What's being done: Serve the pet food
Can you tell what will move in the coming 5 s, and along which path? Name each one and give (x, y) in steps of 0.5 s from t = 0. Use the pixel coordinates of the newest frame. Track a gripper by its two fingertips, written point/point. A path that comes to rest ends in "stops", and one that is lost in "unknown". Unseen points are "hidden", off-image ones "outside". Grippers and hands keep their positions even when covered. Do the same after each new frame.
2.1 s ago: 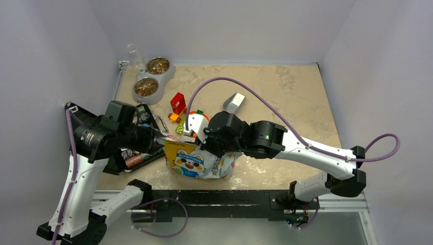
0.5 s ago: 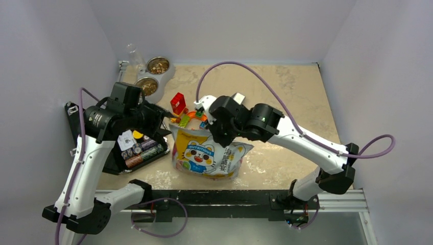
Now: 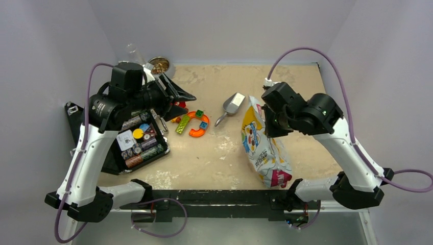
printed pet food bag: (265, 145) (271, 149) (274, 149) (273, 149) (258, 150) (225, 149) (204, 151) (209, 156) (210, 158) (211, 161) (217, 159)
red and yellow toy block car: (177, 107) hidden (177, 107) (177, 107) (174, 104) (165, 96) (159, 91) stops
orange curved toy with blocks: (194, 123) (194, 123) (194, 123) (194, 123) (191, 122) (183, 118) (177, 116) stops
robot's left gripper: (188, 110)/(195, 98) (195, 132)/(207, 127) (244, 132)/(265, 128) (258, 131)/(272, 128) (254, 134)/(254, 134) (198, 130)/(198, 130) (207, 135)/(207, 135) (216, 139)/(216, 139) (216, 140)/(216, 140) (216, 142)/(216, 142) (198, 139)/(206, 146)
robot's right gripper: (266, 132)/(266, 132) (227, 107)/(227, 107) (291, 111)/(311, 118) (298, 133)/(319, 138) (279, 144)/(298, 142) (246, 133)/(262, 127) (234, 135)/(244, 121) (222, 135)/(228, 117) (233, 127)/(239, 108) (223, 130)/(223, 126) (239, 134)/(239, 134)

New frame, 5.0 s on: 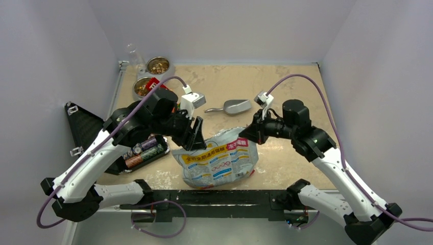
robot's left gripper: (198, 140)/(206, 147) (201, 141)/(204, 143) (203, 146)/(203, 146) (202, 149)/(202, 149) (202, 147)/(202, 147) (203, 136)/(206, 140) (199, 134)/(203, 139) (199, 139)/(199, 139) (199, 139)/(199, 139) (199, 140)/(199, 140) (194, 141)/(194, 141)
robot's right gripper: (240, 134)/(240, 133) (243, 135)/(243, 135) (228, 146)/(232, 128) (221, 151)/(222, 138) (220, 144)/(220, 135) (225, 136)/(225, 136) (231, 135)/(231, 135) (228, 141)/(229, 133) (211, 139)/(211, 138) (217, 142)/(217, 140) (205, 144)/(206, 133)

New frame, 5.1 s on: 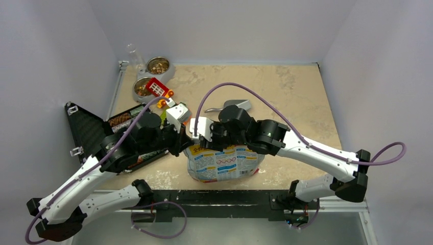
printed pet food bag: (223, 159) (223, 157) (224, 156) (225, 157) (225, 155) (228, 147) (229, 146) (229, 148) stops
robot's left gripper: (193, 141)/(193, 141) (194, 140)/(194, 140) (194, 140)/(194, 140) (199, 146)/(199, 146) (194, 141)/(198, 147) (190, 134)/(198, 130) (201, 141)/(205, 124) (207, 130)/(209, 125) (206, 133)/(206, 133) stops
robot's right gripper: (204, 143)/(205, 132) (216, 135)/(216, 132) (223, 129)/(223, 128) (227, 147)/(229, 132) (228, 140)/(228, 140) (229, 125)/(229, 125) (231, 128)/(231, 128) (232, 131)/(232, 130) (216, 138)/(218, 125) (206, 132)/(206, 128) (209, 133)/(209, 130)

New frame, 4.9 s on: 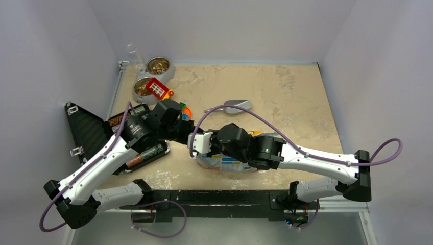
printed pet food bag: (231, 150) (227, 149) (222, 149) (221, 149) (220, 148) (220, 148) (222, 148) (221, 148) (220, 148) stops
robot's left gripper: (207, 134)/(207, 134) (200, 134)/(200, 134) (196, 134)/(196, 134) (195, 135)/(195, 135) (194, 135)/(194, 135) (198, 132)/(198, 132) (197, 131)/(197, 131) (195, 132)/(195, 132) (188, 136)/(188, 136) (184, 138)/(186, 129) (187, 132)/(187, 132)
robot's right gripper: (209, 133)/(209, 130) (226, 133)/(226, 131) (244, 129)/(245, 128) (210, 145)/(210, 132) (208, 132)/(208, 132) (222, 131)/(222, 130) (241, 129)/(241, 129) (258, 130)/(258, 130) (267, 132)/(269, 128) (251, 135)/(260, 113) (214, 142)/(216, 119)

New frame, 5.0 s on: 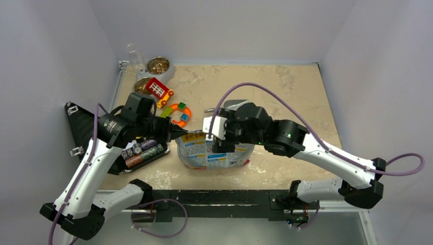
robot's left gripper: (187, 132)/(187, 132) (187, 133)/(187, 133) (186, 136)/(186, 136) (186, 136)/(186, 136) (188, 140)/(189, 132) (194, 135)/(194, 135) (194, 136)/(194, 136) (194, 137)/(194, 137) (194, 137)/(194, 137) (193, 139)/(194, 134) (192, 143)/(195, 129)
robot's right gripper: (215, 142)/(216, 119) (206, 127)/(206, 127) (219, 131)/(220, 127) (226, 129)/(227, 121) (225, 128)/(225, 128) (216, 144)/(216, 128) (207, 133)/(207, 133) (214, 133)/(214, 133) (221, 132)/(221, 131) (225, 134)/(226, 127) (225, 138)/(227, 123)

